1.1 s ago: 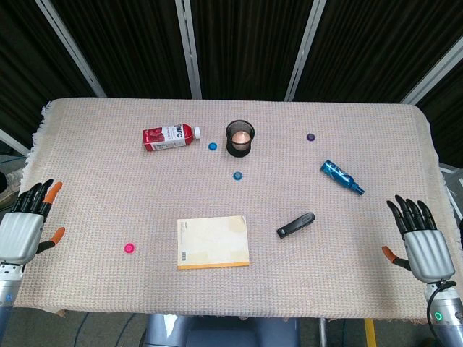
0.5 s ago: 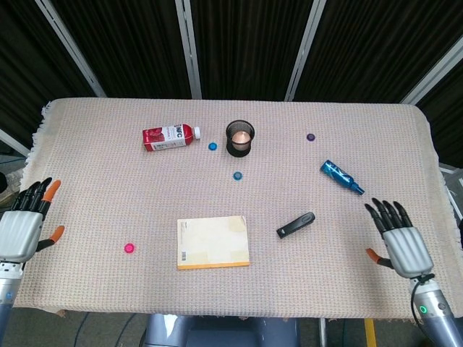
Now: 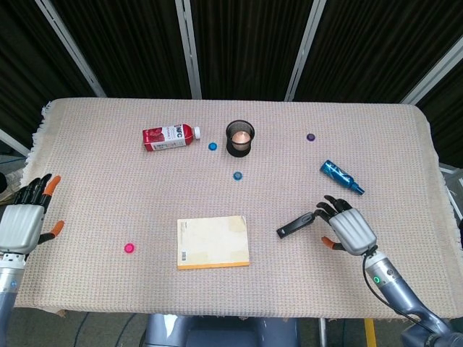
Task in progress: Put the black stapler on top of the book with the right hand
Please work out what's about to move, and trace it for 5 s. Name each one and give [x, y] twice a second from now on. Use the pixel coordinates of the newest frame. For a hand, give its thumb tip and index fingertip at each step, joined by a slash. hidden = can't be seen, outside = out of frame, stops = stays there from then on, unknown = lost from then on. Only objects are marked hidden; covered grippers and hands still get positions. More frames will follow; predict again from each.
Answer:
black stapler: [296, 225] [296, 225] [300, 231] [299, 233] [278, 231] [254, 229] [238, 241] [230, 245] stops
left robot hand: [62, 222]/[59, 177] [59, 221]/[55, 176] [60, 221]/[57, 176] [62, 222]/[59, 177] [64, 221]/[62, 176] [66, 219]/[65, 174] [68, 218]/[67, 173] [68, 218]/[68, 173] [68, 217]/[68, 173] [69, 217]/[69, 173] [65, 218]/[64, 173]
right robot hand: [323, 239]/[315, 213] [308, 237]/[299, 213] [308, 239]/[300, 216] [310, 241]/[299, 217] [289, 240]/[278, 215] [264, 238]/[254, 213] [248, 250]/[238, 224] [236, 252]/[228, 230] [234, 248]/[225, 222] [237, 246]/[224, 207] [294, 223]/[284, 181]

